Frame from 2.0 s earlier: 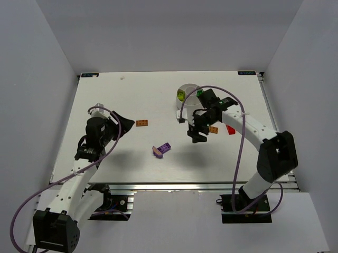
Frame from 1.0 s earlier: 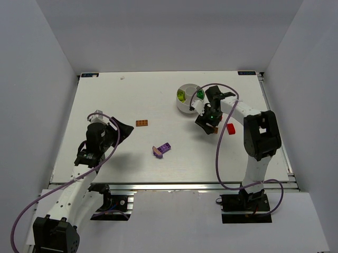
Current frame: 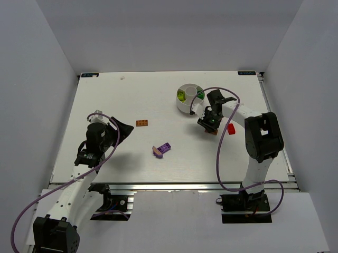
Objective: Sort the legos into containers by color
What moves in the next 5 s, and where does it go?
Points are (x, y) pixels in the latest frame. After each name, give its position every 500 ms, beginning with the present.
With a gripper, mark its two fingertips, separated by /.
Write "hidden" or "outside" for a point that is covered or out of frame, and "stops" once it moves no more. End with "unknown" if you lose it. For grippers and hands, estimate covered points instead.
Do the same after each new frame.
orange lego plate: (211, 131) (211, 133) (205, 125) (194, 104) (191, 90) (192, 93) (193, 95) (193, 97) (191, 103) stops
robot's left gripper: (124, 134)/(132, 127) (124, 133)/(132, 126) (124, 133)/(132, 126) (124, 133)/(132, 126) (125, 133)/(132, 126) (125, 134)/(133, 127) (125, 134)/(133, 127) (125, 135)/(133, 127) (126, 134)/(133, 127) (132, 131)/(139, 122) (136, 127)/(143, 116)
robot's right gripper: (209, 132)/(210, 128) (208, 137)/(211, 130) (205, 136)/(206, 131) (191, 99)/(195, 94) (189, 89)/(193, 86) (190, 93)/(194, 91) (192, 95)/(196, 93) (191, 95)/(196, 93) (192, 96)/(199, 94) (207, 92)/(214, 87) (213, 110)/(217, 106)

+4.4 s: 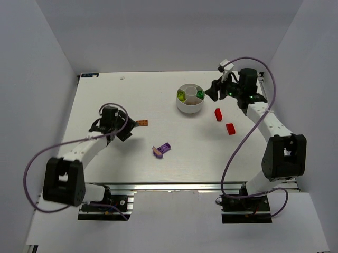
orange lego plate: (142, 123) (142, 123) (142, 123) (143, 124) (149, 121) (167, 111) (188, 99) (193, 97) (192, 97) (191, 100) (192, 102)
robot's left gripper: (132, 133)/(139, 124) (136, 127)/(143, 116) (136, 128)/(142, 118) (138, 127)/(142, 121) (146, 122)/(148, 118) (159, 108)/(162, 105) (189, 96)/(194, 95) (189, 93)/(194, 92) (186, 91)/(191, 90) (185, 94)/(190, 94) (183, 95)/(192, 94)
robot's right gripper: (205, 92)/(213, 85) (213, 110)/(216, 105) (216, 110)/(220, 106) (217, 110)/(221, 106) stops

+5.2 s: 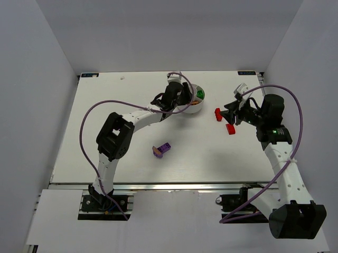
purple rectangular lego: (164, 148) (164, 148) (164, 148) (164, 148) (164, 148) (164, 148) (164, 148) (165, 147) (174, 133) (187, 85) (187, 80)
robot's left gripper: (183, 96)/(192, 95) (166, 103)/(175, 104) (163, 131)/(172, 137) (163, 145)/(169, 152) (166, 143)/(172, 149) (164, 142)/(169, 148) (162, 144)/(166, 150) (164, 143)/(167, 148) (174, 127)/(179, 130) (183, 77)/(189, 77) (182, 72)/(187, 70)
robot's right gripper: (219, 112)/(224, 106) (213, 135)/(217, 118) (211, 141)/(214, 126) (211, 141)/(215, 125) (211, 140)/(215, 125) (211, 140)/(215, 125) (211, 140)/(215, 125) (211, 140)/(215, 125) (212, 135)/(215, 123) (215, 123)/(215, 122) (215, 125)/(216, 123)

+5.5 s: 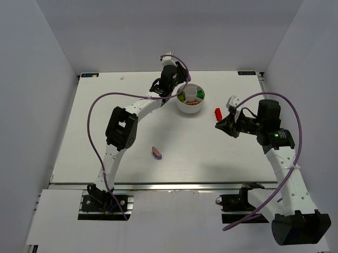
purple rectangular lego: (187, 77) (188, 82) (191, 86) stops
purple rounded lego with orange pattern: (157, 153) (157, 153) (157, 153) (157, 153) (157, 153) (157, 153) (157, 153) (158, 152) (168, 122) (183, 79) (190, 75)
robot's left gripper: (182, 72)/(187, 70) (182, 78)/(187, 76) (179, 83)/(189, 81) (171, 76)/(171, 76) (132, 114)/(141, 111) (118, 131)/(126, 125) (113, 138)/(120, 132) (112, 138)/(120, 132) (116, 136)/(123, 129) (126, 131)/(134, 126) (129, 131)/(137, 125)
robot's right gripper: (215, 125)/(216, 124) (215, 126)/(216, 124) (215, 126)/(216, 124) (212, 131)/(217, 122) (185, 150)/(189, 143) (152, 150)/(161, 142) (151, 154)/(158, 148) (154, 154)/(159, 150) (154, 139)/(157, 136) (193, 73)/(195, 70) (191, 76)/(193, 75)

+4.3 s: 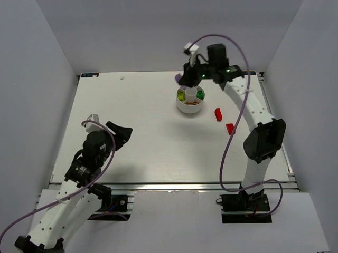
purple rounded lego with orange pattern: (180, 81) (188, 76) (192, 75) (192, 78) (189, 83) (187, 87) stops
robot's left gripper: (123, 134)/(131, 128) (129, 131)/(136, 126) (130, 131)/(137, 125) (130, 131)/(138, 126) (130, 131)/(138, 126) (131, 130)/(138, 125) (136, 128)/(139, 126) (137, 128)/(144, 123) (136, 129)/(143, 125) stops
robot's right gripper: (178, 83)/(180, 80) (194, 77)/(196, 76) (190, 75)/(192, 74) (190, 79)/(192, 78) (191, 82)/(194, 80) (190, 83)/(194, 80) (212, 81)/(214, 80) (226, 125)/(237, 123) (227, 128)/(236, 126) (228, 126)/(235, 124) (228, 129)/(235, 127)

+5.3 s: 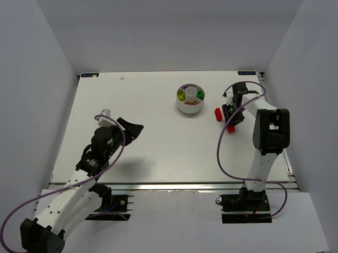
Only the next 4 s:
wide red lego brick: (230, 128) (217, 91) (196, 79) (190, 82) (190, 85) (191, 93) stops
robot's right gripper: (227, 127)/(233, 126) (213, 90)/(217, 88) (189, 81)/(192, 78) (187, 83)/(190, 80) (188, 85)/(191, 82) (187, 89)/(194, 84) (206, 82)/(214, 78) (216, 106)/(224, 104) (215, 114)/(222, 112)

